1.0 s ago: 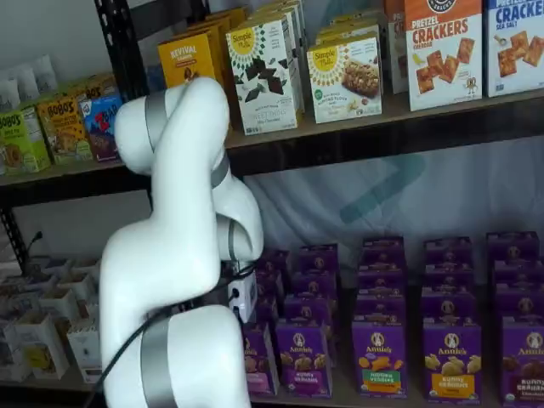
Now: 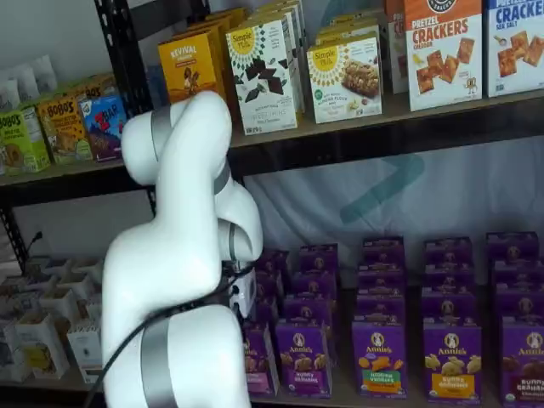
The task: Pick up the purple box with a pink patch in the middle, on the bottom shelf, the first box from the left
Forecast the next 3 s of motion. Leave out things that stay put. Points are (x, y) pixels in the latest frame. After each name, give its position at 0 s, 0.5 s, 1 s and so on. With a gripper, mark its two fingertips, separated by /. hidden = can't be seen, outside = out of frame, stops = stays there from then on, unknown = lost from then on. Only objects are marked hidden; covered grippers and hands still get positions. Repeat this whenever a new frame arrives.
gripper: (242, 338)/(252, 314) (244, 339)/(253, 314) (245, 347)/(254, 322) (247, 349)/(254, 327) (248, 348)/(253, 331) stops

